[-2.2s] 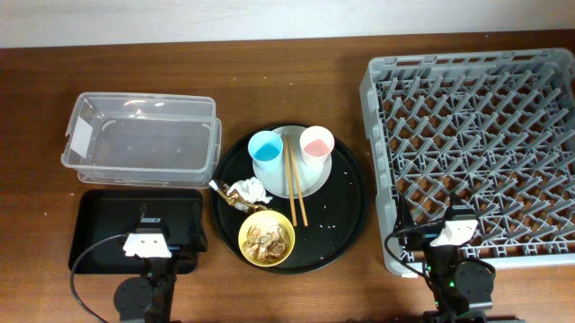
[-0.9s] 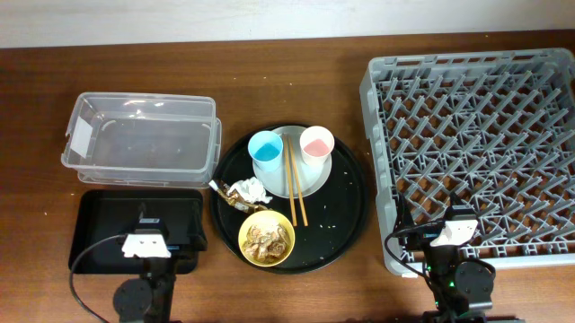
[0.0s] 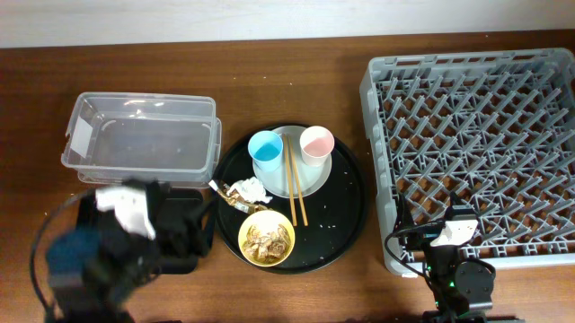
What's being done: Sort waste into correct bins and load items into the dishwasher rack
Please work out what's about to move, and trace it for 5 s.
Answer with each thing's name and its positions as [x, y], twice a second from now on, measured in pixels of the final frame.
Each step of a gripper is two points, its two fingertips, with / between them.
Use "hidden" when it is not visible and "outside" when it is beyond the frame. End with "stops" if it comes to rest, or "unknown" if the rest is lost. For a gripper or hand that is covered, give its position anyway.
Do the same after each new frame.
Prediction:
crumpled white tissue: [251, 190] [251, 190] hidden hidden hidden hidden hidden hidden hidden [183, 139] [183, 139]
robot's left gripper: [171, 185]/[216, 196] [196, 188]/[222, 178] [230, 193]/[246, 184] [240, 189]/[265, 183] [246, 191]/[263, 188] [257, 188]/[257, 188] [225, 134]/[225, 134] [180, 138]/[180, 138] [170, 144]/[186, 136] [174, 153]/[197, 143] [211, 191]/[236, 180]

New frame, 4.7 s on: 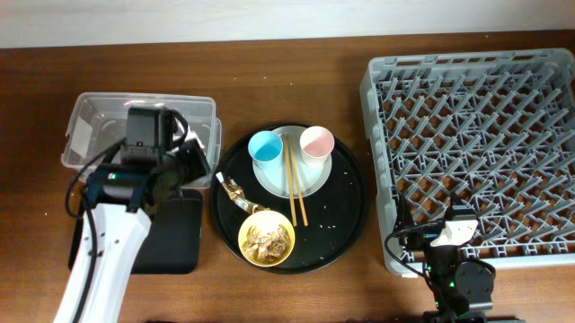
robot's left gripper: [181, 169]/[204, 159] [219, 199]/[242, 186] [225, 207]/[245, 193] [233, 200]/[252, 188] [229, 199]/[254, 184] [242, 206]/[269, 195] [233, 207]/[258, 198] [241, 205]/[251, 201] [236, 167]/[236, 167] [149, 135]/[149, 135] [143, 140]/[161, 121]

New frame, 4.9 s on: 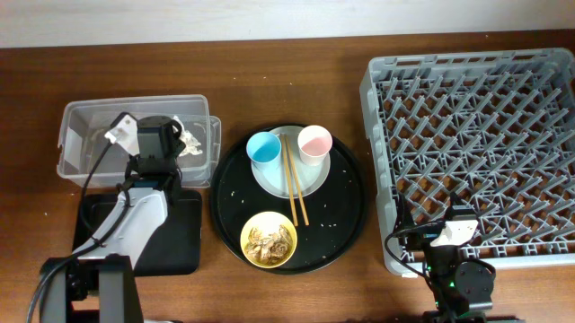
robot's left gripper: [146, 144]/[158, 130] [124, 146]/[131, 140] [77, 197]/[77, 197] [86, 171]/[86, 171] [110, 149]/[110, 149] [253, 207]/[262, 206] [294, 236]/[308, 239] [286, 235]/[300, 238] [288, 237]/[296, 238] [290, 243]/[298, 245] [291, 246]/[292, 246]

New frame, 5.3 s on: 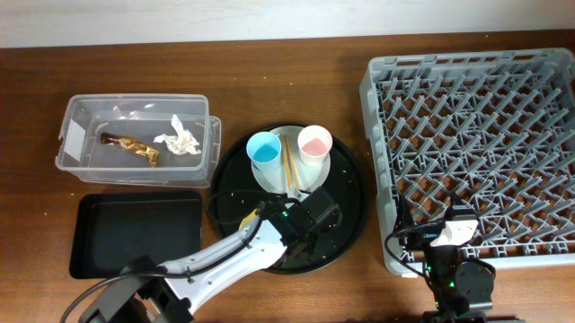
yellow bowl: [266, 234] [246, 212] [181, 209] [162, 216] [158, 210] [161, 198] [156, 196] [149, 200] [167, 194] [194, 185] [234, 205]
food scraps: hidden hidden [175, 217] [157, 223] [151, 224] [158, 225] [159, 226] [158, 225] [155, 224] stops
robot's left gripper: [291, 240]/[291, 240] [270, 220]/[270, 220] [206, 202]/[206, 202] [181, 197]/[181, 197] [161, 203]/[161, 203] [156, 186]/[156, 186] [143, 186]/[143, 186] [134, 189]/[134, 189] [134, 190]/[134, 190] [169, 168]/[169, 168] [259, 201]/[259, 201]
robot's right gripper: [404, 195]/[450, 194] [404, 195]/[450, 194] [404, 195]/[450, 194] [404, 195]/[450, 194] [404, 195]/[450, 194] [400, 197]/[446, 192] [416, 178]/[469, 176] [408, 166]/[459, 167] stops

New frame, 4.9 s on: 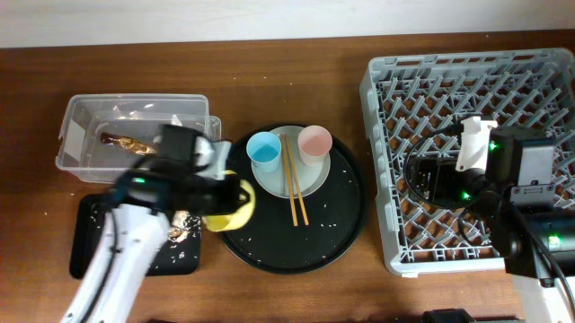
yellow bowl: [227, 202] [255, 214] stops
blue cup: [264, 151] [264, 151] [264, 151] [264, 151] hidden [264, 151] [265, 151] [288, 140] [320, 130] [329, 144] [338, 155]
robot's left gripper: [248, 198]/[248, 198] [278, 214]/[278, 214] [281, 213]/[281, 213] [272, 216]/[284, 217] [259, 169]/[275, 169] [242, 152]/[258, 150] [249, 151]/[249, 151] [253, 134]/[253, 134] [306, 131]/[306, 131] [314, 138]/[314, 138] [315, 139]/[315, 139]
robot's right gripper: [408, 164]/[459, 164] [408, 165]/[459, 165] [408, 166]/[459, 166] [408, 168]/[459, 169] [408, 170]/[459, 171] [405, 170]/[455, 170] [405, 170]/[455, 171] [399, 164]/[448, 158] [359, 186]/[385, 151] [354, 188]/[363, 148] [356, 190]/[357, 151]

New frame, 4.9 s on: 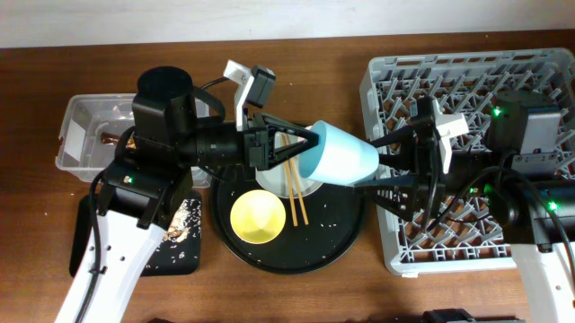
blue cup: [338, 155] [339, 155] [340, 153] [340, 144] [377, 130] [418, 105] [429, 99] [429, 111] [428, 121] [425, 125] [422, 129]
robot's left gripper: [315, 138]/[315, 138] [322, 143]/[322, 143] [320, 138]/[322, 141] [301, 120]/[308, 126] [239, 108]/[252, 107] [228, 130]/[243, 128] [227, 140]/[243, 139] [227, 142]/[243, 141] [227, 142]/[243, 141] [227, 143]/[243, 141] [251, 133]/[268, 132]
robot's right gripper: [355, 187]/[357, 153] [355, 183]/[354, 147] [355, 176]/[354, 151] [354, 169]/[355, 145] [378, 138]/[396, 131] [418, 128]/[441, 129] [431, 118]/[452, 119] [424, 118]/[444, 120] [421, 123]/[448, 126] [417, 122]/[452, 126] [412, 122]/[457, 127]

